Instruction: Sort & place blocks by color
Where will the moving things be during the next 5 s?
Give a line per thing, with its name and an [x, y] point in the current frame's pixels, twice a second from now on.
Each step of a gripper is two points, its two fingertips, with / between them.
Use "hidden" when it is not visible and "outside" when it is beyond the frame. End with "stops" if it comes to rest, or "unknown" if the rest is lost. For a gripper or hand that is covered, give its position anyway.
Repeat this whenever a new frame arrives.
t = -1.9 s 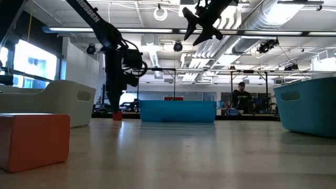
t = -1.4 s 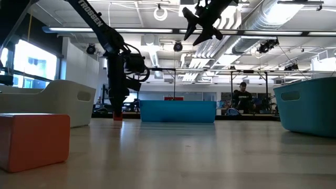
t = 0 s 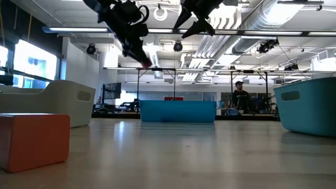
red block: [146, 64] [163, 73] [166, 91] hidden hidden hidden hidden hidden hidden hidden hidden
robot's left gripper: [145, 64]/[146, 63] [163, 72]/[164, 70] [165, 91]/[167, 90] [158, 93]/[162, 89] [139, 84]/[142, 78] [137, 61]/[137, 54] [122, 41]/[116, 30] [109, 14]/outside [85, 35]/[40, 15] [86, 66]/[30, 54] [67, 98]/outside
robot's right gripper: [174, 29]/[182, 37] [173, 28]/[180, 35] [174, 29]/[182, 36] [172, 26]/[180, 34] [180, 33]/[187, 39] [203, 45]/[208, 49] [206, 46]/[210, 49] [204, 45]/[208, 49] [202, 45]/[208, 49] [201, 43]/[207, 48] [200, 42]/[207, 47]

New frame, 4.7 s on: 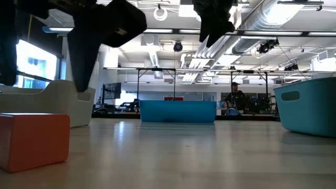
orange block: [33, 142] [35, 142] [37, 141] [63, 134] [132, 104] [155, 84] [168, 63] [171, 46] [176, 39] [181, 34] [181, 35]
robot's left gripper: [81, 88]/[19, 81] [74, 101]/[1, 100] [70, 144]/outside [80, 143]/[52, 149] [141, 108]/[132, 109] [163, 90]/[161, 90] [166, 67]/[166, 68] [170, 48]/[171, 49] [177, 40]/[178, 41] [180, 34]/[182, 35] [180, 34]/[182, 36]
robot's right gripper: [201, 42]/[207, 47] [200, 42]/[207, 47] [200, 42]/[207, 47] [200, 42]/[207, 47] [202, 43]/[207, 48] [204, 48]/[208, 51] [199, 44]/[203, 50] [179, 28]/[186, 38] [176, 31]/[184, 40] [175, 32]/[182, 41] [175, 33]/[179, 38]

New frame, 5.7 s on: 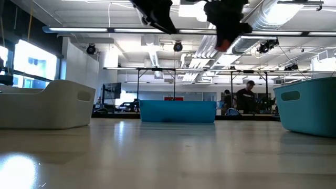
orange block: [223, 46] [261, 49] [305, 61] hidden hidden hidden hidden hidden hidden hidden hidden
robot's left gripper: [172, 33]/[176, 33] [172, 33]/[177, 31] [176, 20]/[183, 14] [167, 5]/outside outside outside [91, 10]/outside [76, 22]/[61, 6] [80, 43]/[67, 29] [88, 50]/[80, 39] [90, 52]/[86, 43]
robot's right gripper: [216, 47]/[221, 49] [254, 50]/[257, 50] [300, 61]/[305, 66] [329, 76]/[332, 83] [301, 54]/[301, 69] outside/[230, 11] outside outside outside outside [279, 4]/[268, 19]

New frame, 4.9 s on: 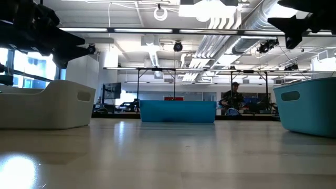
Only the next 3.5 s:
robot's right gripper: [276, 5]/[267, 20] [279, 26]/[267, 41] [274, 35]/[264, 46] stops

